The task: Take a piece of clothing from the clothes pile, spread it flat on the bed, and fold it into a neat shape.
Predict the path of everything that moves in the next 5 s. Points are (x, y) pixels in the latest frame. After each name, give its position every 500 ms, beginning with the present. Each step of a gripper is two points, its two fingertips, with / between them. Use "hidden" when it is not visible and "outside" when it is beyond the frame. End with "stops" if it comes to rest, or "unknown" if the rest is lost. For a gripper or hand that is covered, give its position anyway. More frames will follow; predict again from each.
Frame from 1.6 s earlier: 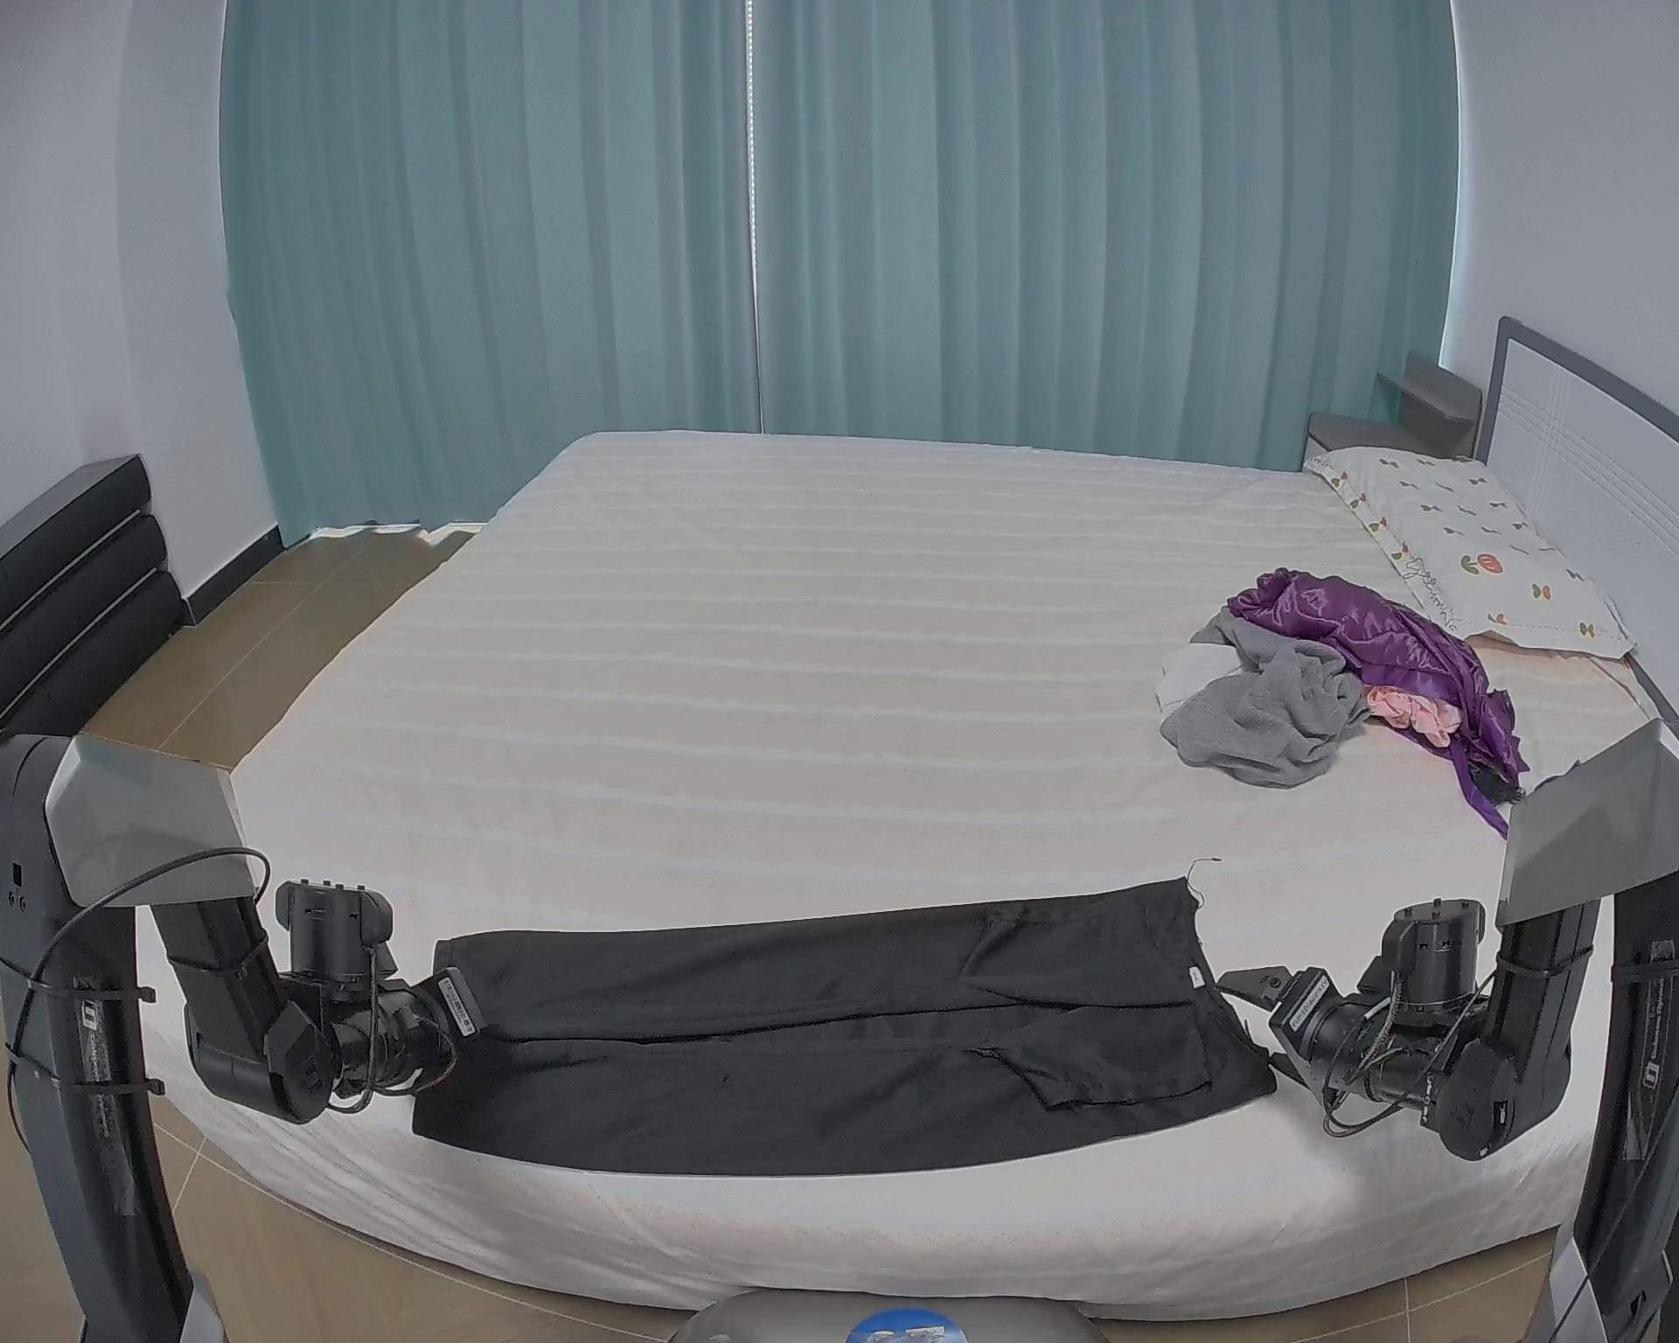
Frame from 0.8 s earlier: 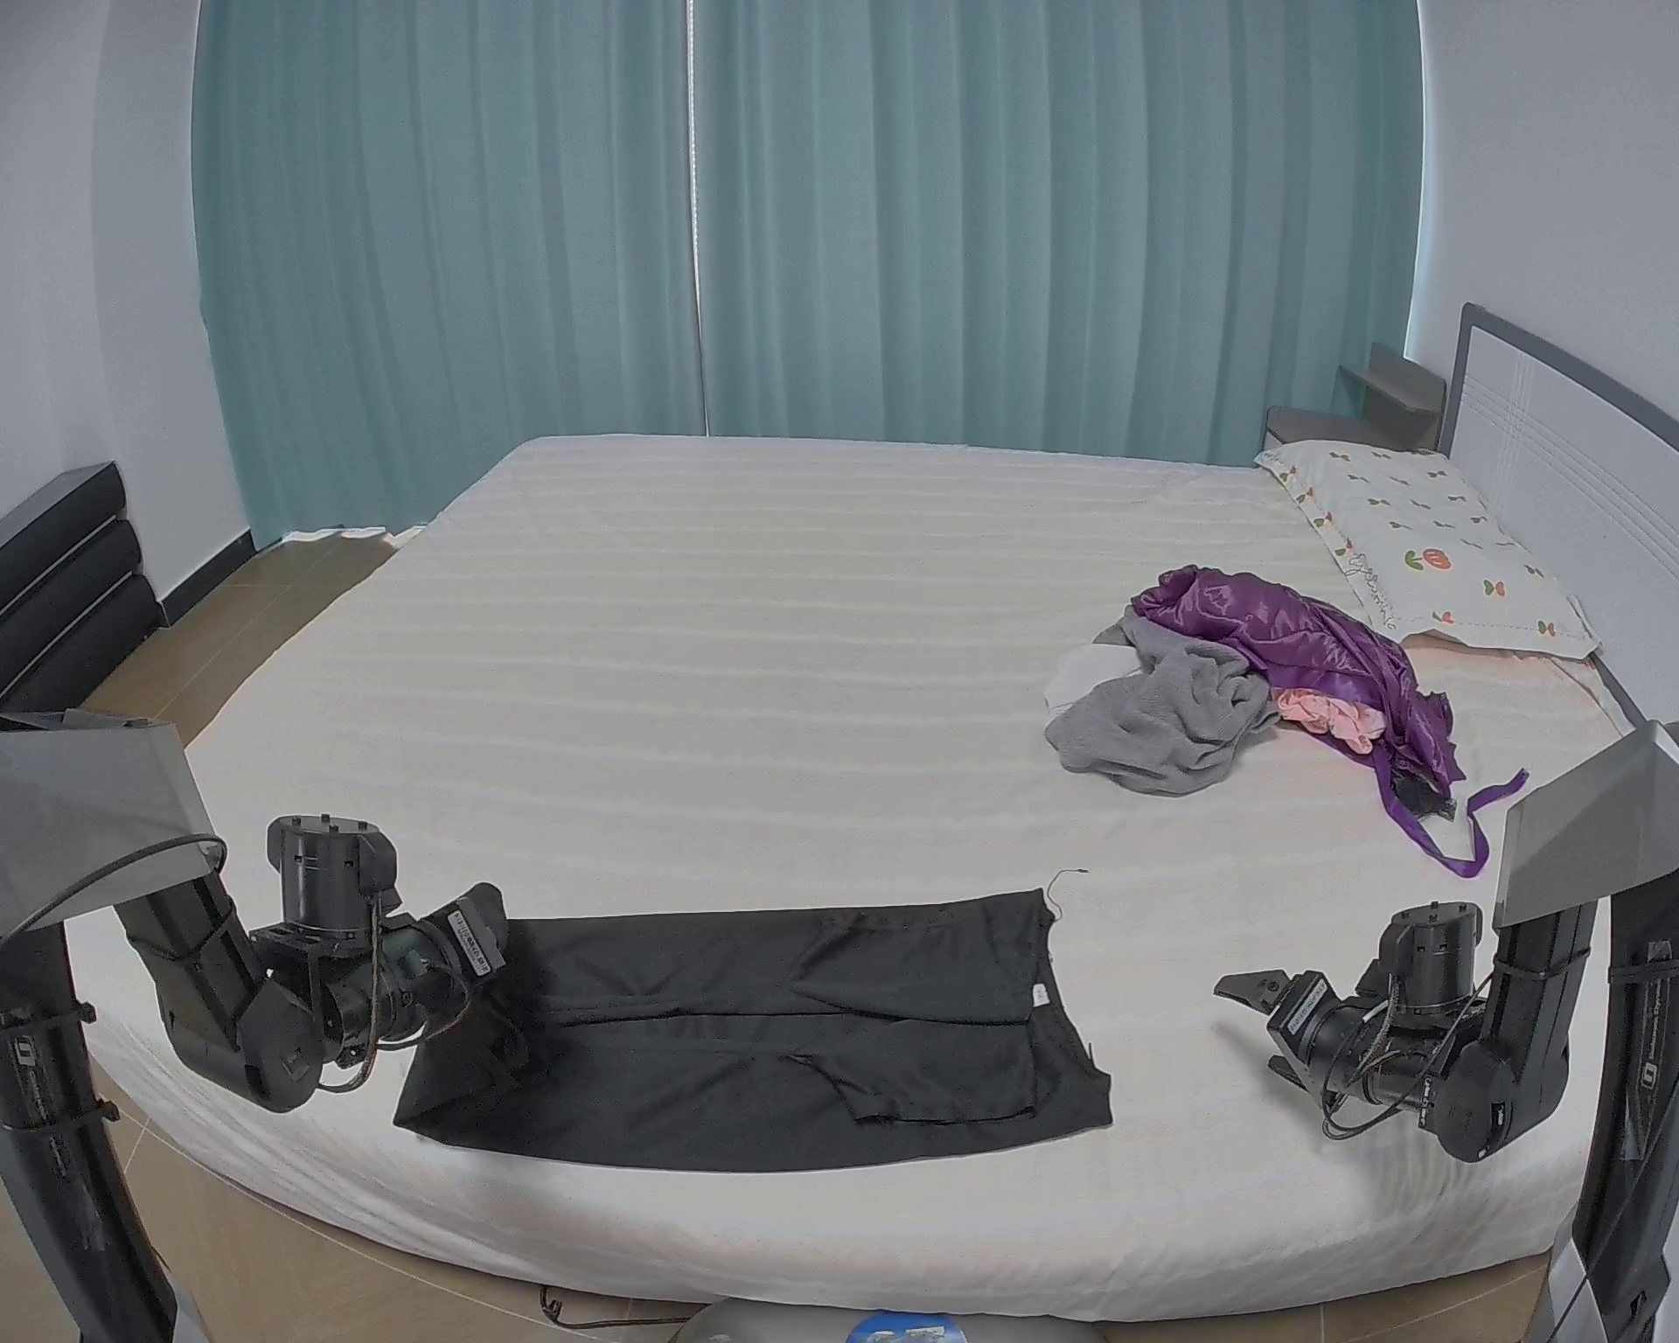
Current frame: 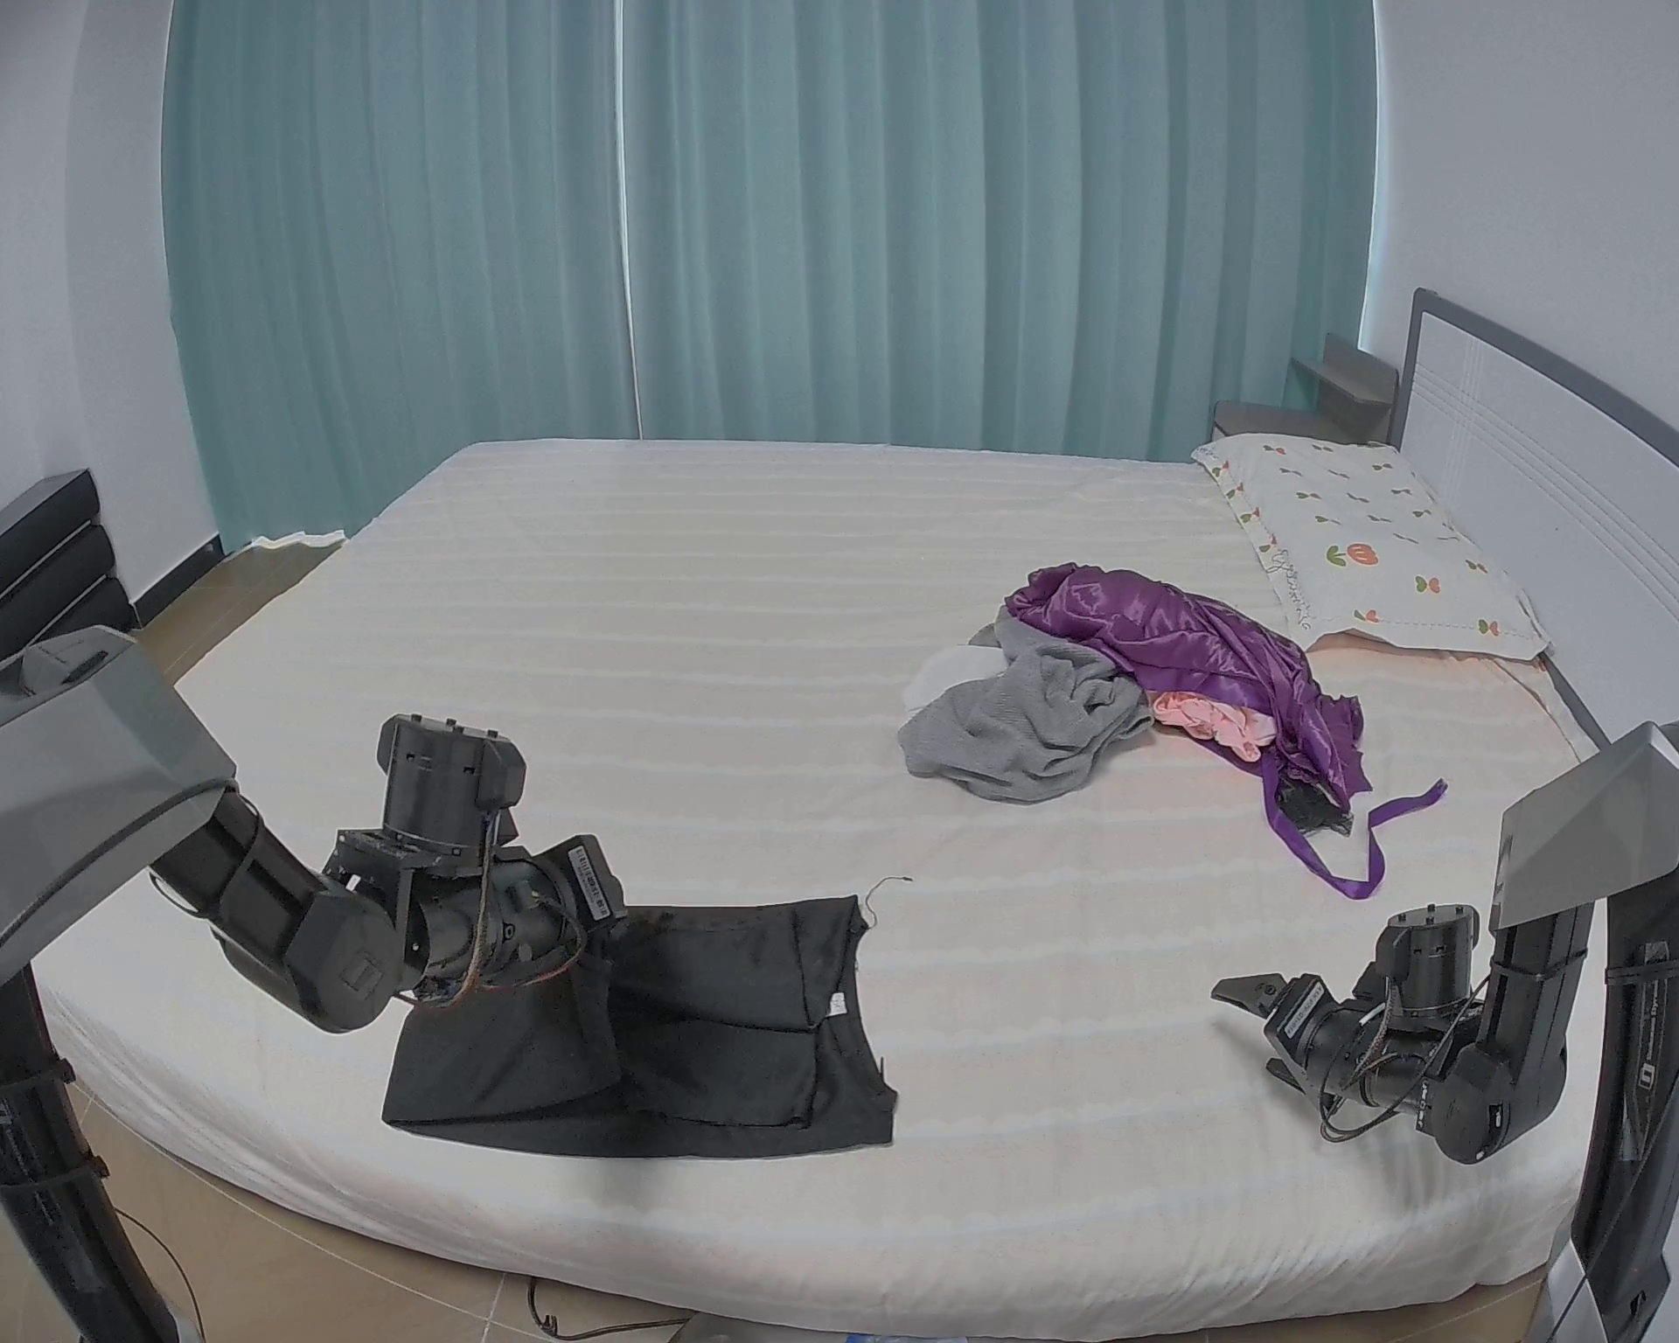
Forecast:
black trousers: (648, 1028) (628, 1018) (608, 1007) (588, 997) (600, 974) (659, 974) (750, 981) (824, 994) (824, 1020) stops
robot's left gripper: (599, 893)/(608, 889) (668, 910)/(678, 906) (626, 980)/(733, 932) (562, 1014)/(654, 948) (523, 991)/(599, 909) (498, 972)/(561, 882) (479, 956)/(537, 865) (476, 964)/(535, 874) (542, 957)/(622, 886) (596, 933)/(686, 879) (637, 916)/(643, 914)
robot's right gripper: (1220, 991)/(1273, 1063) (1219, 989)/(1272, 1060) (1218, 996)/(1271, 1065) (1218, 997)/(1271, 1067) (1218, 996)/(1271, 1065) (1210, 980)/(1263, 1050) (1195, 988)/(1250, 1057) (1194, 994)/(1248, 1063) (1167, 994)/(1225, 1060) (1149, 996)/(1208, 1060) (1126, 977)/(1191, 1034)

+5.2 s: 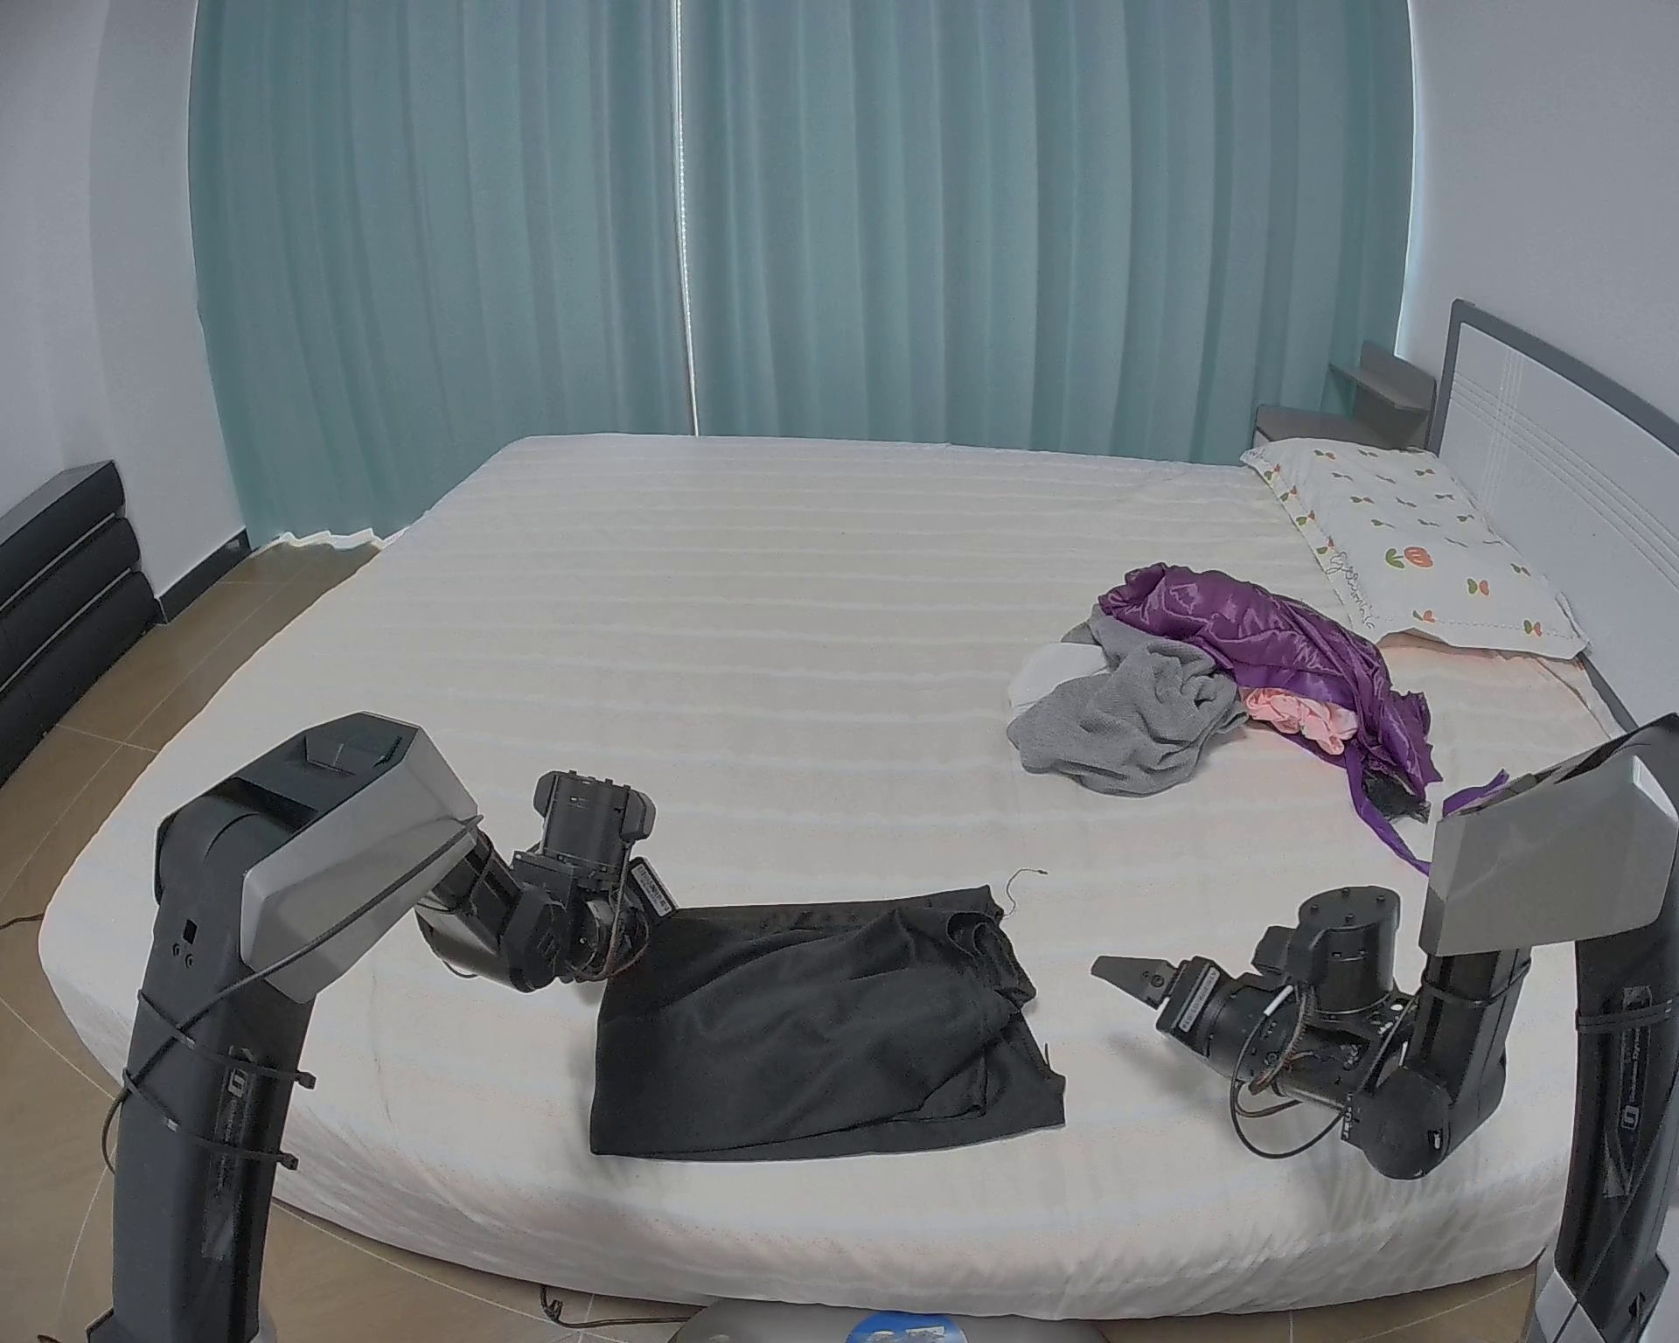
robot's left gripper: (620, 911)/(624, 908) (613, 914)/(618, 910) (612, 913)/(616, 910) (612, 913)/(616, 910) (612, 913)/(617, 910) (597, 926)/(632, 897) (566, 926)/(638, 849) (552, 931)/(624, 853) (550, 931)/(624, 852) (562, 925)/(639, 845) (570, 926)/(649, 845)
robot's right gripper: (1102, 965)/(1171, 1018) (995, 895)/(1078, 944) (927, 899)/(1019, 936) (920, 899)/(1004, 932) (1010, 886)/(1015, 888) (977, 865)/(1048, 896) (977, 946)/(1066, 984) (936, 996)/(1025, 1020) (968, 990)/(973, 991) (934, 916)/(939, 918) (902, 889)/(942, 908)

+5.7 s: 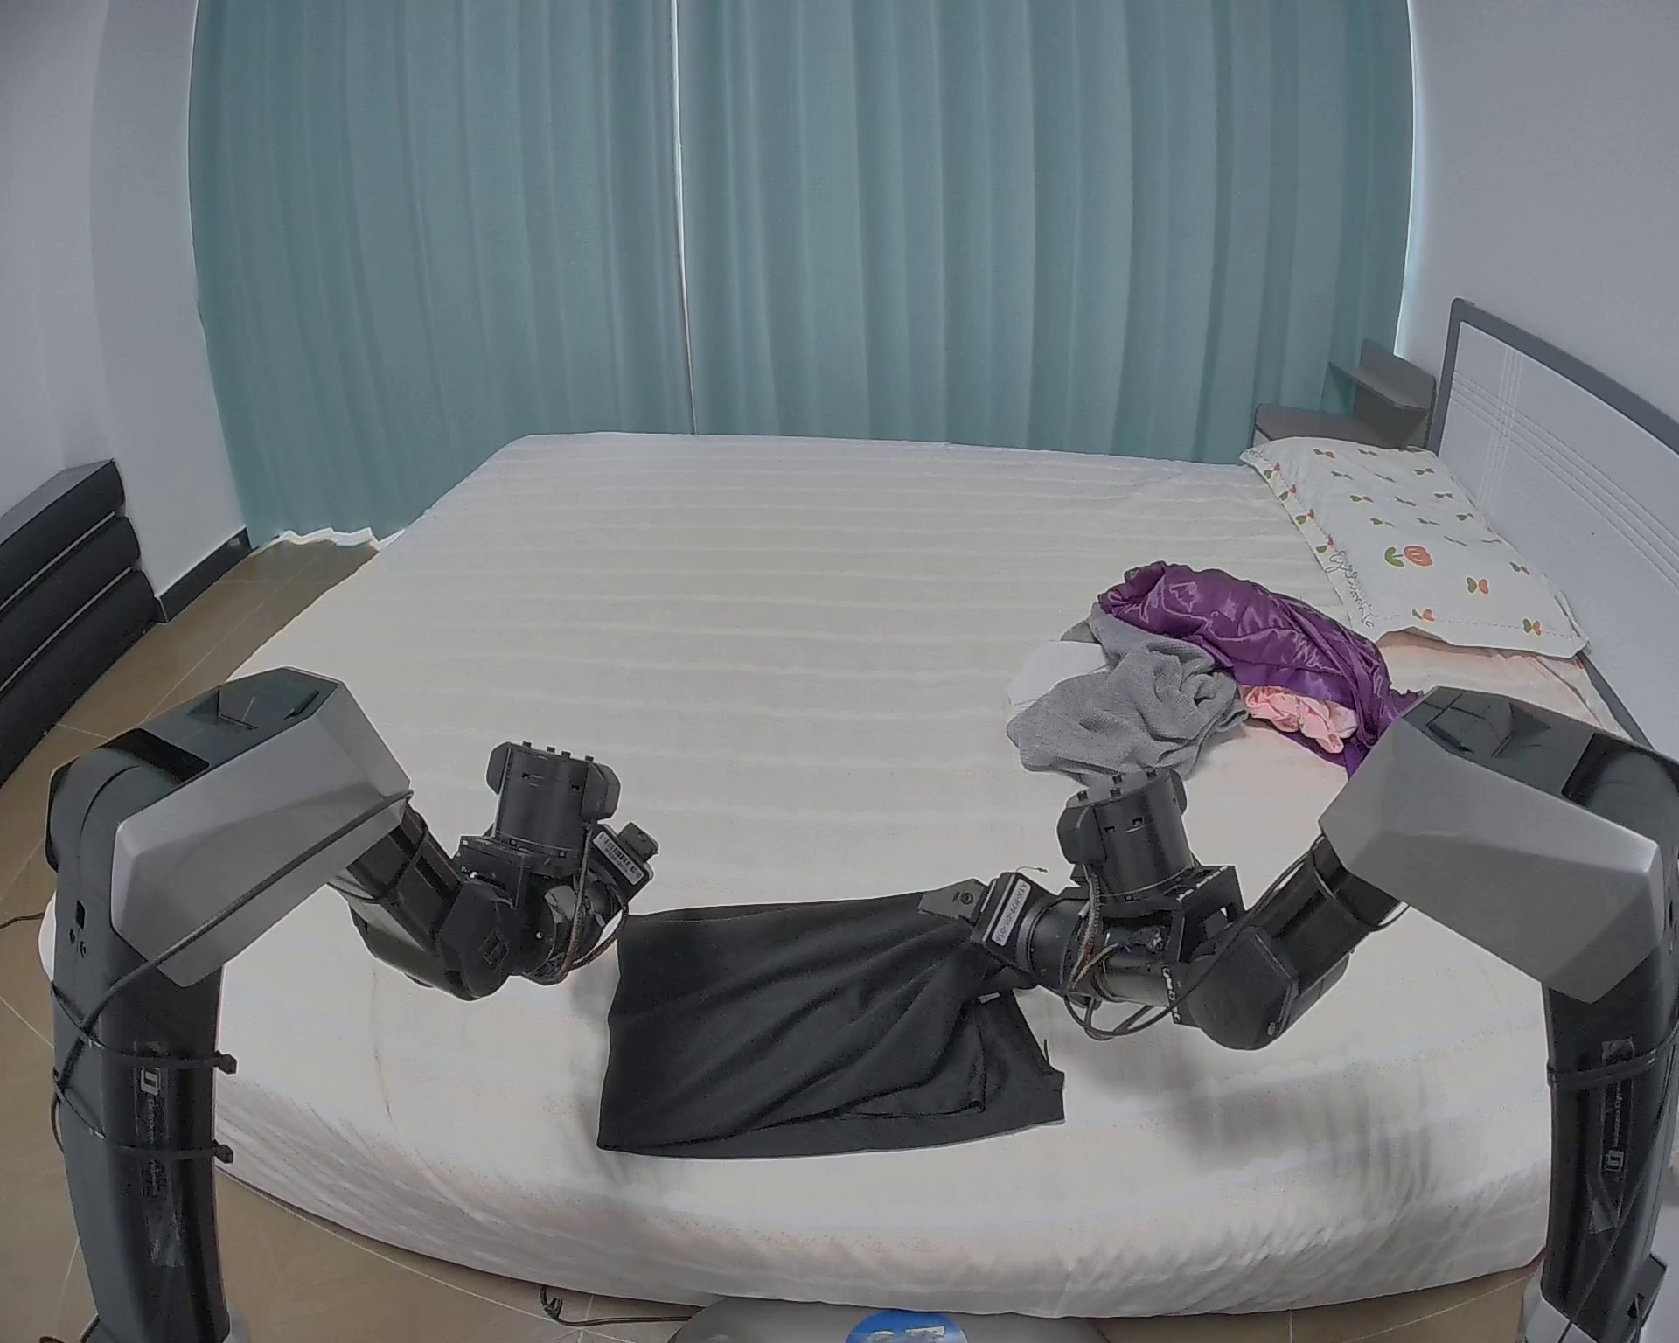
robot's right gripper: (932, 902)/(1026, 959) (893, 963)/(997, 1013) (933, 989)/(939, 991) (907, 937)/(913, 940) (857, 890)/(899, 912) (870, 852)/(964, 910) (885, 902)/(977, 959) (902, 934)/(923, 946) (937, 915)/(942, 918) (975, 924)/(981, 927) (976, 939)/(1084, 990)

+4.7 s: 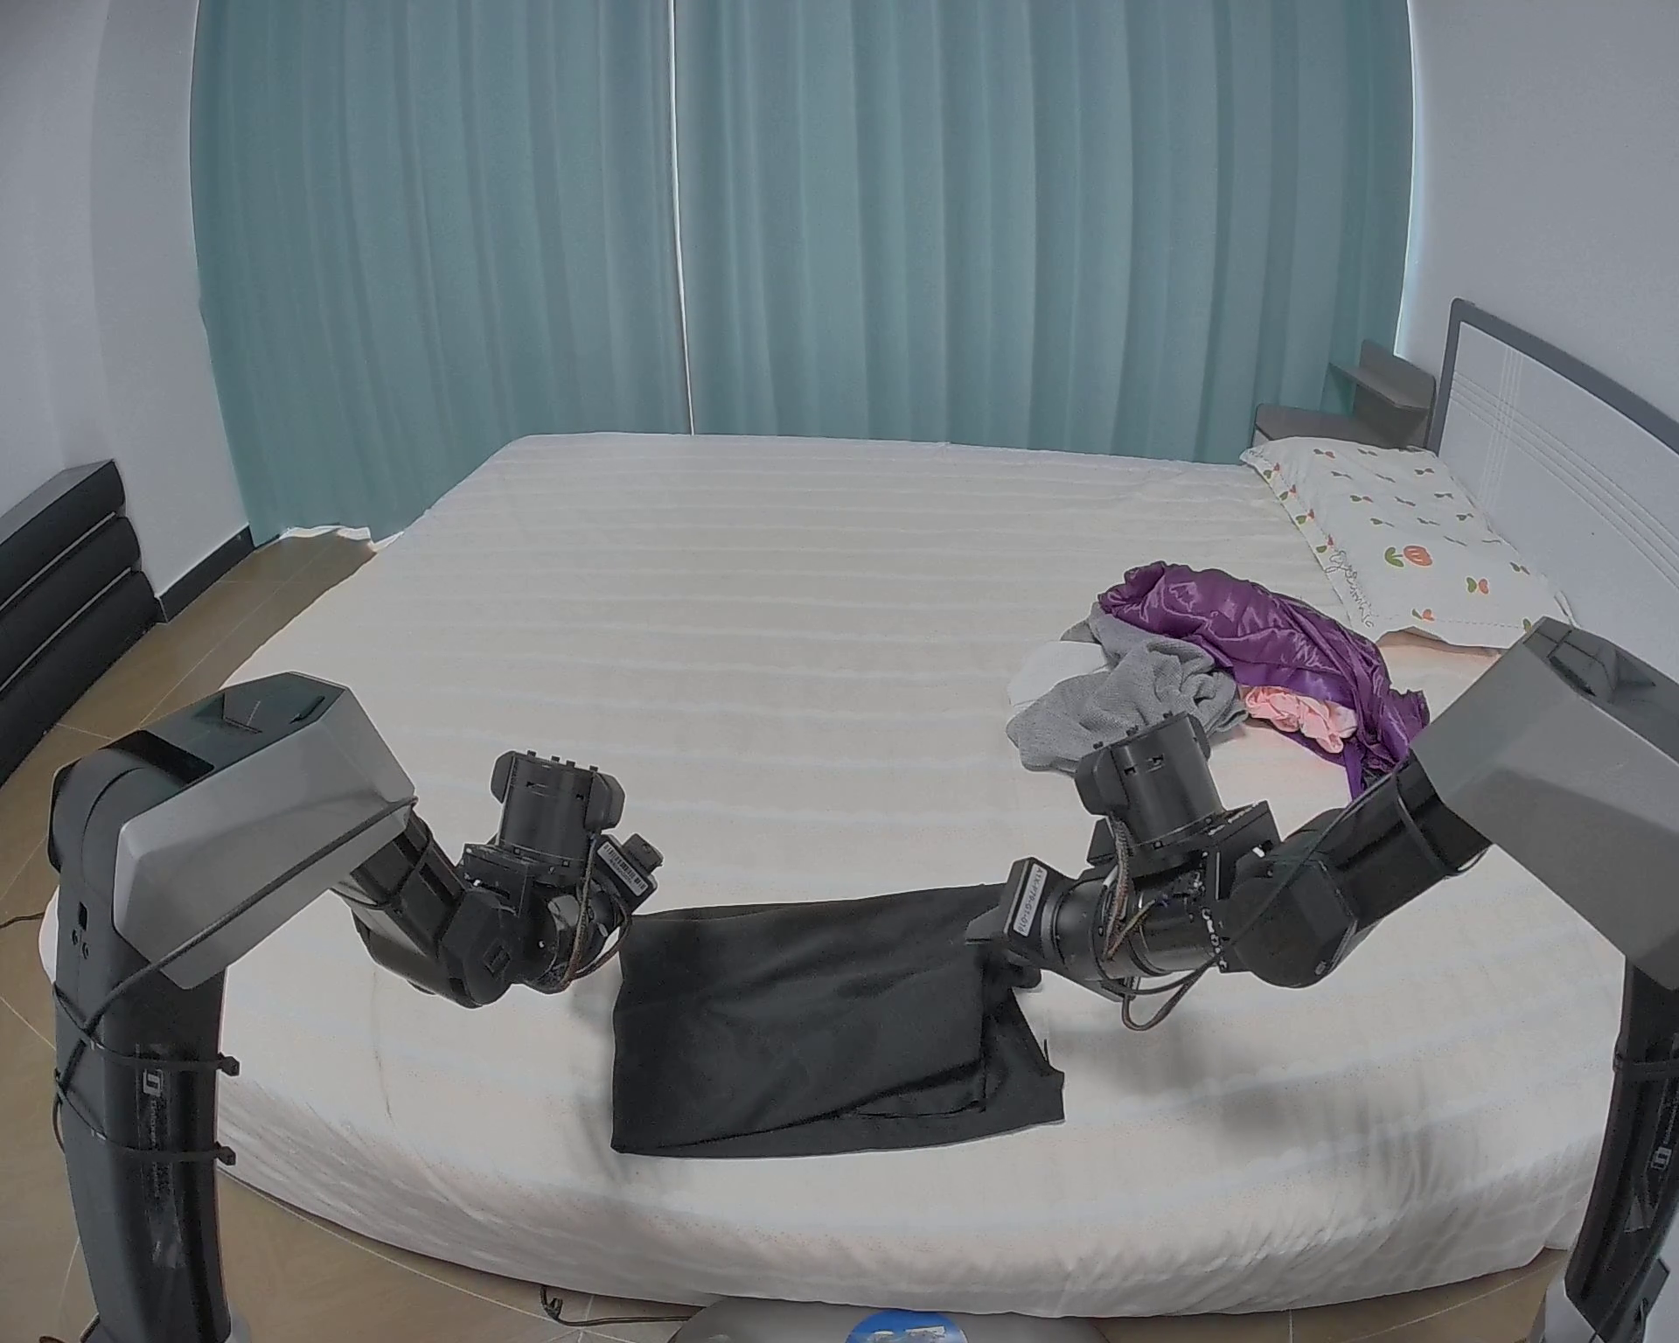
robot's left gripper: (572, 936)/(652, 857) (583, 921)/(662, 843) (608, 940)/(685, 889) (628, 903)/(634, 899) (624, 886)/(629, 881) (604, 902)/(644, 870) (566, 921)/(641, 849) (544, 921)/(617, 846) (545, 924)/(618, 850) (564, 941)/(644, 871) (585, 941)/(671, 878)
robot's right gripper: (978, 934)/(1013, 951) (971, 915)/(1075, 967) (955, 864)/(1048, 919) (932, 863)/(1017, 911) (987, 853)/(991, 856) (961, 835)/(1046, 887) (961, 942)/(1054, 975) (1017, 1002)/(1022, 1002) (1046, 1055)/(1052, 1055) (979, 990)/(1077, 996) (935, 867)/(1029, 898)

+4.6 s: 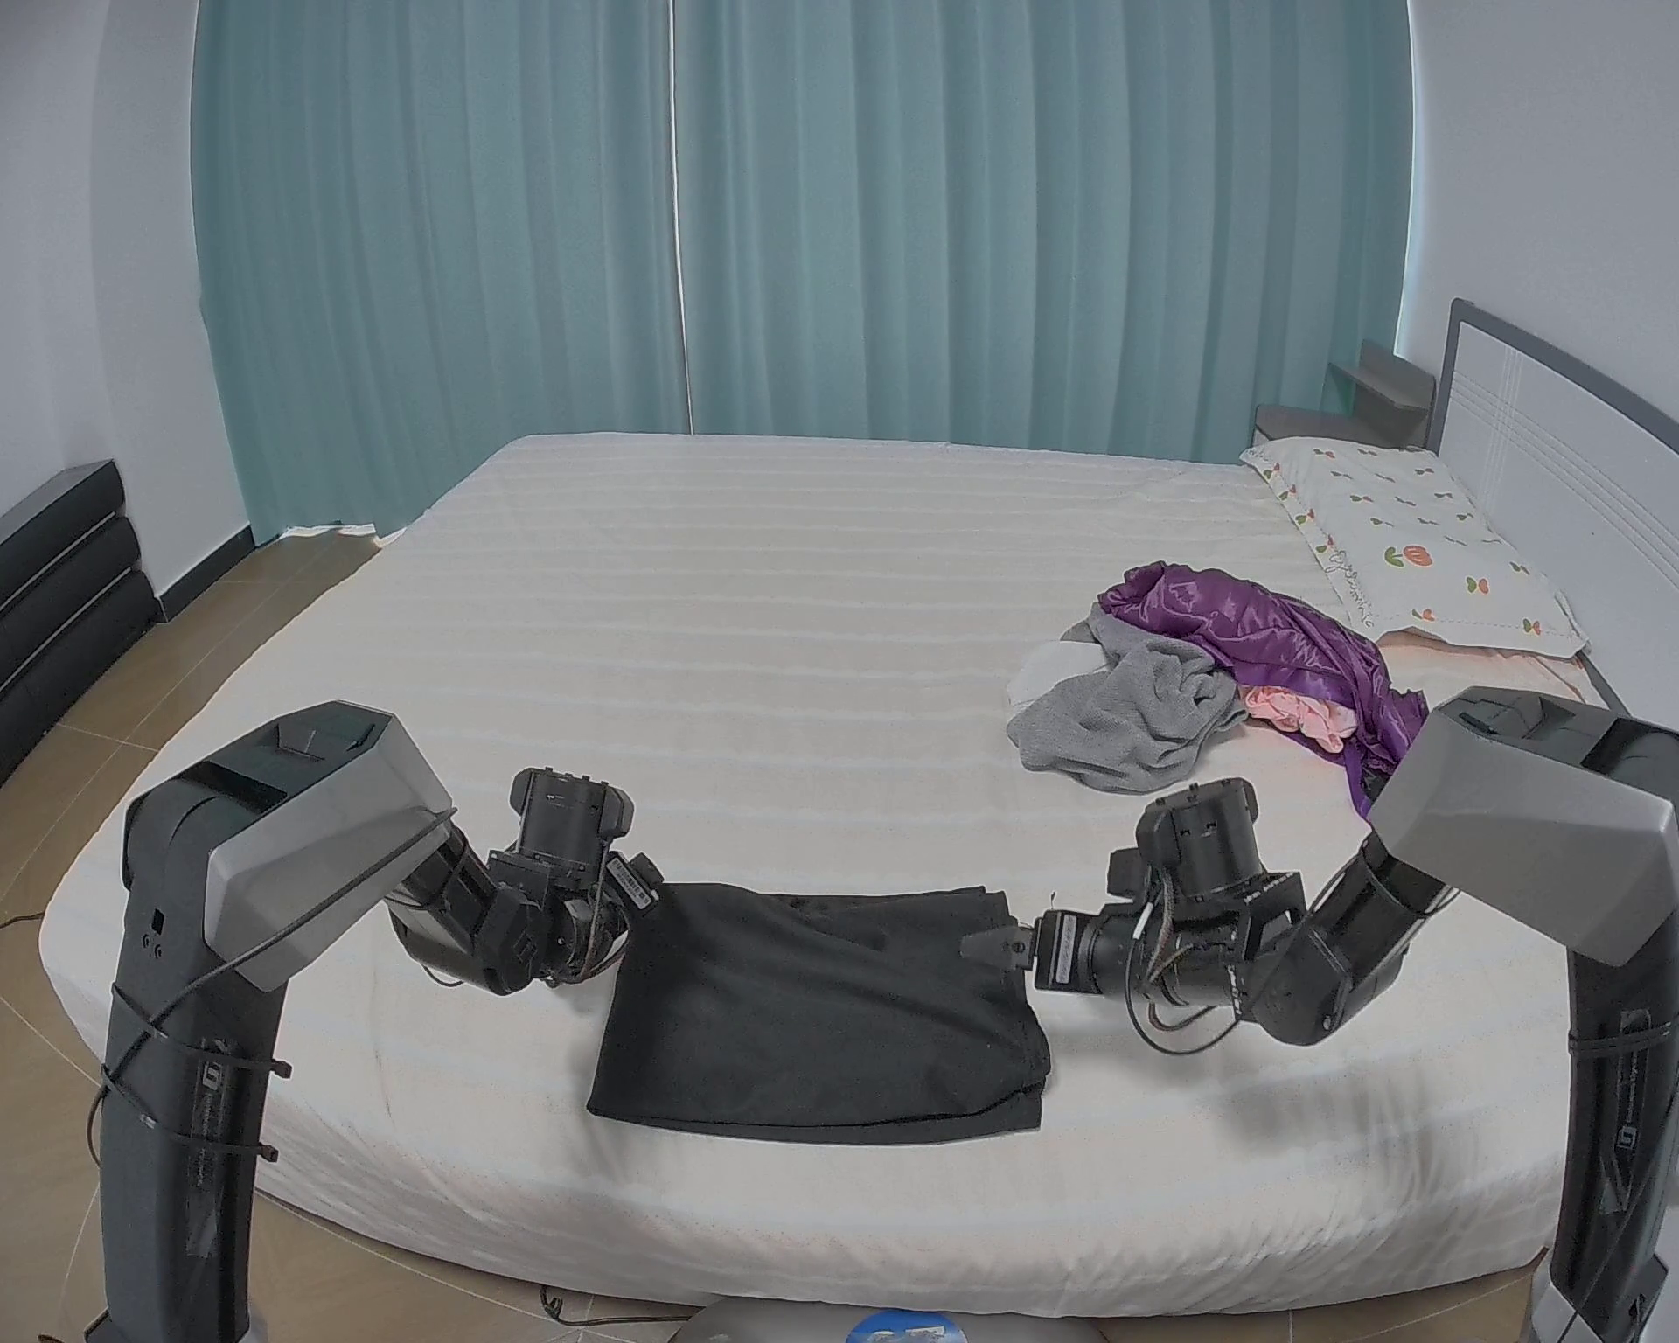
black trousers: (819, 1015) (819, 1015) (819, 1015) (821, 1011) (819, 1010) (816, 1010) (813, 1010) (813, 1010) (816, 971) stops
robot's left gripper: (569, 943)/(651, 875) (589, 937)/(675, 875) (594, 931)/(678, 869) (598, 925)/(683, 864) (635, 891)/(640, 887) (617, 885)/(622, 881) (583, 912)/(656, 852) (567, 937)/(647, 863) (581, 945)/(672, 885) (599, 951)/(692, 909) (638, 924)/(644, 920)
robot's right gripper: (971, 950)/(1069, 964) (933, 879)/(1027, 910) (984, 882)/(992, 885) (1002, 867)/(1008, 869) (1003, 867)/(1008, 870) (1002, 865)/(1007, 868) (965, 838)/(1050, 886) (1066, 874)/(1140, 947) (1144, 872)/(1194, 961) (1146, 888)/(1195, 975) (1146, 891)/(1195, 979)

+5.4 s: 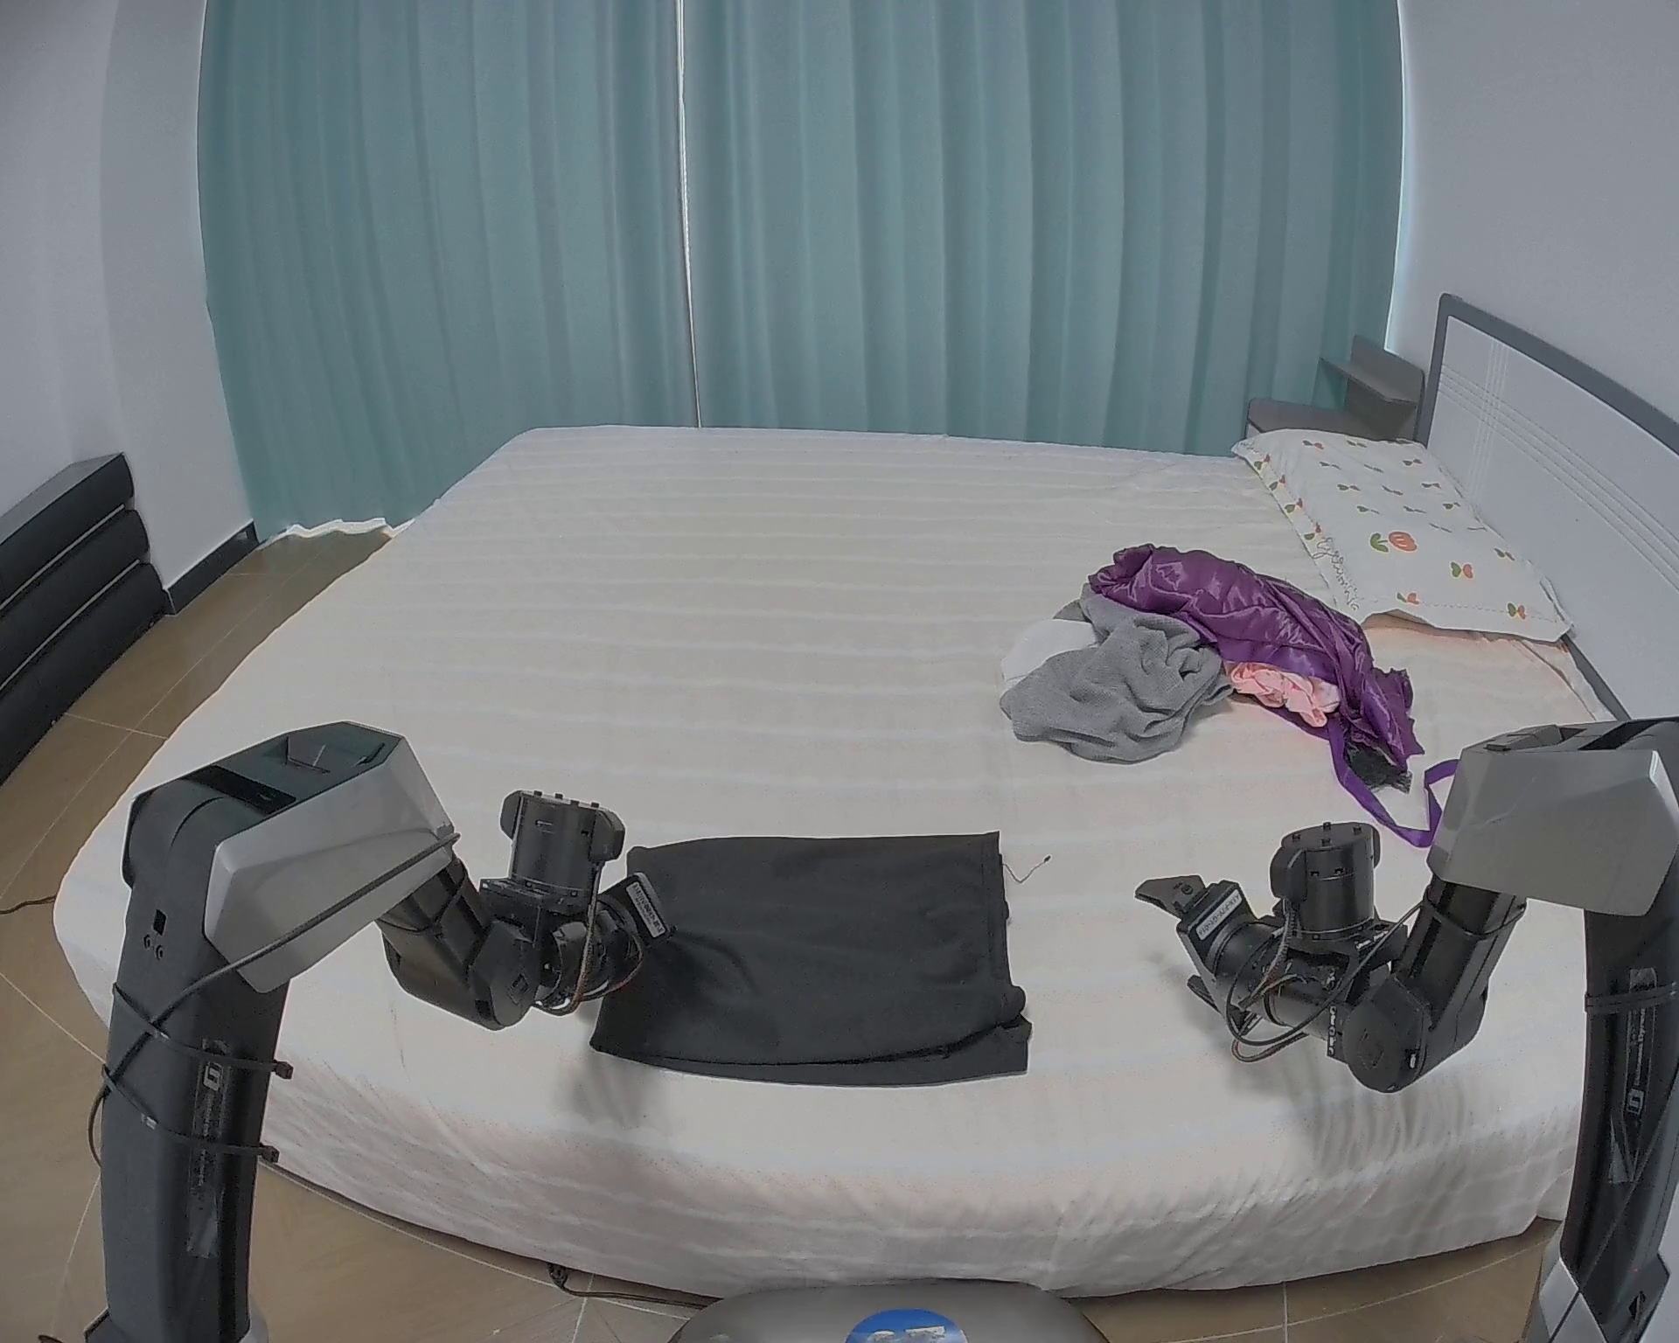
black trousers: (813, 960) (811, 957) (801, 954) (792, 950) (789, 948) (787, 947) (782, 955) stops
robot's left gripper: (630, 922)/(636, 919) (627, 914)/(633, 910) (616, 897)/(622, 893) (591, 886)/(596, 882) (583, 890)/(588, 886) (582, 896)/(587, 892) (580, 908)/(586, 904) (537, 946)/(618, 882) (504, 916)/(579, 839) (430, 848)/(517, 761) (259, 766)/(357, 662)
robot's right gripper: (1145, 892)/(1194, 979) (1145, 894)/(1194, 981) (1145, 894)/(1194, 981) (1145, 892)/(1193, 979) (1144, 890)/(1192, 977) (1144, 890)/(1192, 976) (1125, 891)/(1173, 978) (1127, 886)/(1173, 976) (1136, 870)/(1181, 960) (1255, 762)/(1307, 851) (1502, 733)/(1551, 795)

